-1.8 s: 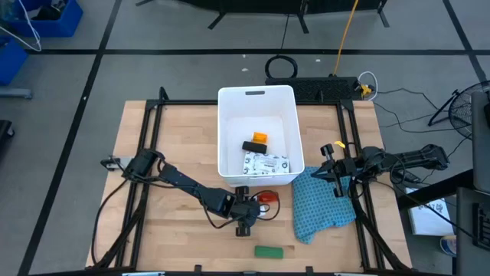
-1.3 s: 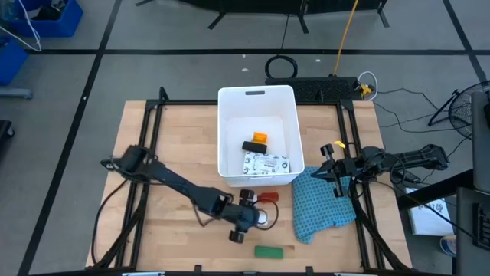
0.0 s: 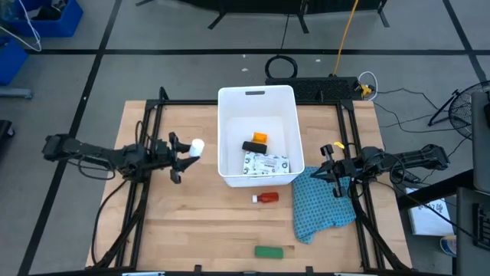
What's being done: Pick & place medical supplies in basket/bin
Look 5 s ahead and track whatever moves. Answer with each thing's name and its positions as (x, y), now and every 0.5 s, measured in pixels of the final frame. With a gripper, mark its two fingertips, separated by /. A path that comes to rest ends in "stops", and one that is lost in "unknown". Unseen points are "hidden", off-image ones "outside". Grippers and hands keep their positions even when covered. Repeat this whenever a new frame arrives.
white bandage roll: (197, 148) (231, 125) (264, 133) (269, 145) (275, 144) stops
robot's left gripper: (199, 147)/(199, 156) (230, 122)/(233, 132) (270, 133)/(271, 141) (267, 147)/(269, 155) (268, 138)/(270, 156) (221, 150)/(221, 156) (201, 160)/(201, 160) stops
robot's right gripper: (311, 176)/(311, 176) (312, 175)/(312, 175) (311, 176)/(311, 176) (310, 177)/(310, 177) (310, 177)/(310, 177) (310, 176)/(310, 176) (310, 176)/(310, 176) (310, 176)/(310, 176) (314, 173)/(314, 173) (298, 200)/(298, 200) (277, 248)/(274, 238)

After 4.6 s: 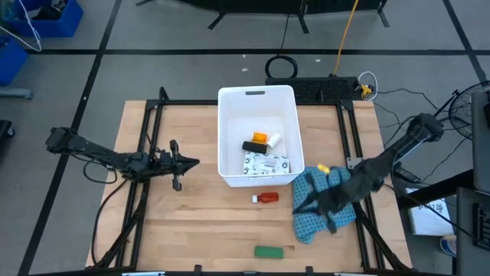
green bandage roll: (269, 251) (269, 251) (269, 251) (268, 252) (273, 246) (291, 224) (319, 184) (304, 150) (278, 117) (252, 117) (252, 119)
robot's right gripper: (294, 212)/(294, 212) (275, 253)/(271, 240) (274, 259)/(271, 244) (275, 262)/(271, 249) (270, 258)/(269, 255) (302, 225)/(300, 222) (320, 186)/(318, 183) (319, 167)/(318, 164) (283, 124)/(284, 121) (255, 119)/(255, 116) (258, 130)/(258, 128)

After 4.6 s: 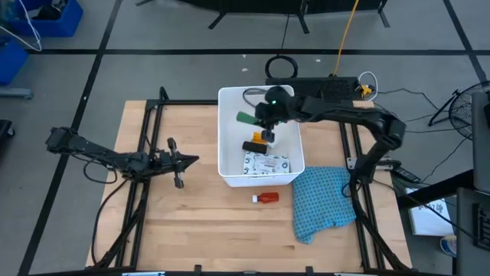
green bandage roll: (248, 119) (253, 119) (259, 120) (261, 119) stops
robot's left gripper: (199, 158)/(199, 158) (199, 158)/(200, 159) (199, 158)/(200, 159) (199, 158)/(200, 159) (199, 158)/(200, 159) (199, 158)/(200, 159) (199, 155)/(199, 156) (234, 172)/(234, 173) (263, 200)/(264, 210) (270, 195)/(270, 216) (269, 192)/(270, 211)
robot's right gripper: (254, 121)/(254, 119) (259, 130)/(259, 128) (259, 128)/(260, 117) (282, 137)/(282, 132) (314, 165)/(314, 165) (324, 164)/(324, 164) (315, 174)/(315, 174) stops

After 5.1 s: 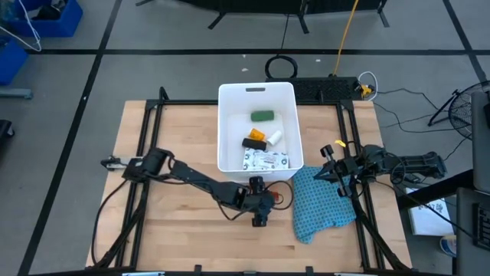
red bottle with white cap: (266, 198) (265, 200) (267, 207) (248, 195) (220, 176) (203, 155) (221, 140) (260, 135) (260, 145) stops
robot's left gripper: (269, 191)/(271, 210) (270, 195)/(271, 210) (272, 204)/(271, 211) (257, 196)/(255, 205) (220, 156)/(220, 165) (201, 153)/(202, 161) (216, 126)/(218, 134) (265, 134)/(266, 140) (263, 146)/(265, 153) (262, 130)/(263, 147) (220, 160)/(220, 161)

